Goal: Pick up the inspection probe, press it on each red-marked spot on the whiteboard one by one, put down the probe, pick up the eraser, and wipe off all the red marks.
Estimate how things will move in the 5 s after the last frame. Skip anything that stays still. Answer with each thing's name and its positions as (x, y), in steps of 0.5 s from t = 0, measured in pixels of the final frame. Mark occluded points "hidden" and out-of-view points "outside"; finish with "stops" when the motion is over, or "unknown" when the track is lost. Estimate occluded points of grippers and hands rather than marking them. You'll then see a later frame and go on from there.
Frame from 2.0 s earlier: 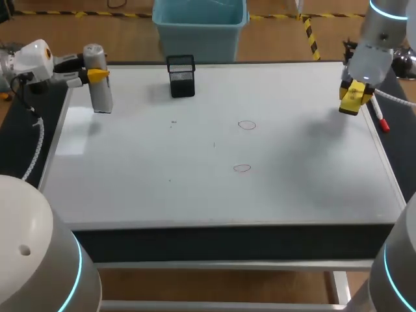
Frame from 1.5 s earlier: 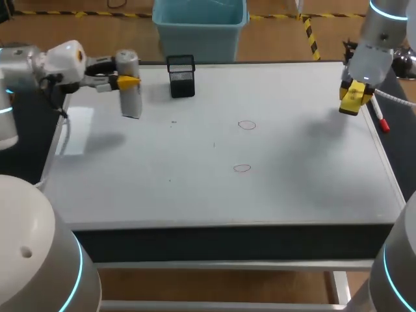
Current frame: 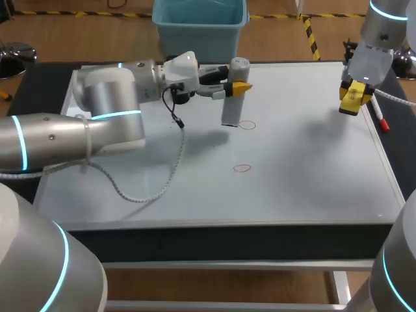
grey cylindrical inspection probe: (235, 92) (246, 92) (250, 96) (251, 97) (248, 97) (248, 98) (248, 98) (226, 84) (191, 80) (156, 77) (139, 77)
robot's left gripper: (243, 76) (253, 77) (257, 81) (259, 82) (255, 85) (254, 87) (255, 85) (236, 71) (196, 67) (160, 64) (135, 62)

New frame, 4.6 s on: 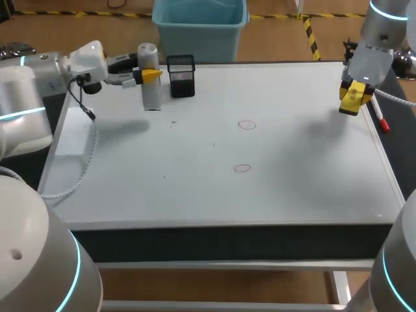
grey cylindrical inspection probe: (150, 77) (137, 77) (127, 77) stops
yellow whiteboard eraser: (353, 97) (353, 97) (345, 98) (305, 106) (269, 114) (253, 118) (242, 121) (246, 124) (253, 124) (260, 119) (266, 112)
robot's left gripper: (154, 63) (132, 63) stops
robot's right gripper: (353, 99) (353, 99) (352, 98) (305, 107) (266, 116) (245, 118) (242, 121) (247, 125) (254, 124) (264, 123) (274, 119)

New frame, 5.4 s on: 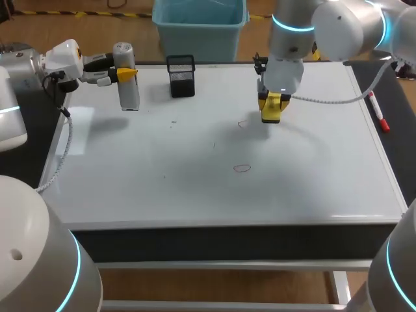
yellow whiteboard eraser: (272, 107) (249, 111) (238, 117) (238, 121) (244, 122) (256, 119) (278, 111) (300, 104) (319, 98) (337, 92) (337, 92)
robot's right gripper: (272, 107) (247, 112) (237, 118) (238, 122) (242, 123) (257, 121) (271, 116) (300, 104) (325, 96) (337, 93) (337, 93)

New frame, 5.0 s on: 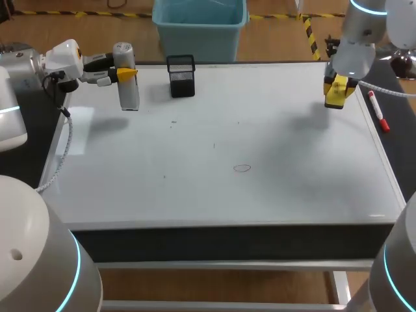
grey cylindrical inspection probe: (127, 77) (157, 90) (196, 116) (228, 129) (245, 134) (244, 136) (244, 139) (244, 139) (242, 137) (211, 119) (175, 107)
robot's left gripper: (129, 62) (161, 76) (200, 102) (234, 115) (251, 120) (250, 122) (251, 126) (251, 126) (248, 124) (218, 105) (178, 93)

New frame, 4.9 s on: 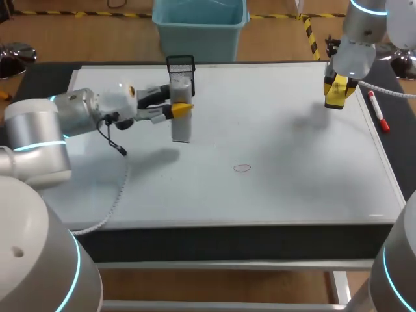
grey cylindrical inspection probe: (181, 109) (150, 100) (135, 96) stops
yellow whiteboard eraser: (337, 92) (337, 92) (337, 92) (337, 92) (318, 108) (292, 129) (266, 148) (244, 162) (237, 165) (239, 167) (245, 165)
robot's left gripper: (186, 95) (152, 84) (135, 80) stops
robot's right gripper: (337, 93) (337, 93) (337, 93) (337, 93) (321, 106) (294, 130) (261, 152) (242, 164) (237, 165) (238, 168) (246, 165)

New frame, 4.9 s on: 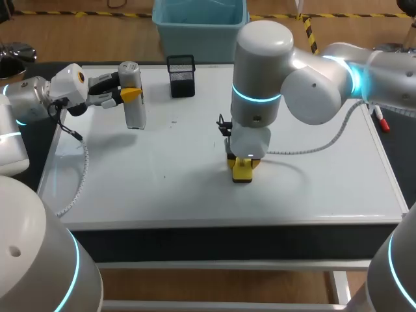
yellow whiteboard eraser: (242, 165) (258, 163) (272, 153) (285, 136) (287, 136) (298, 109) (287, 83) (274, 74) (264, 69) (261, 71) (260, 72)
robot's right gripper: (243, 166) (260, 163) (272, 156) (286, 136) (288, 136) (299, 108) (287, 82) (272, 70) (264, 69) (262, 71) (261, 73)

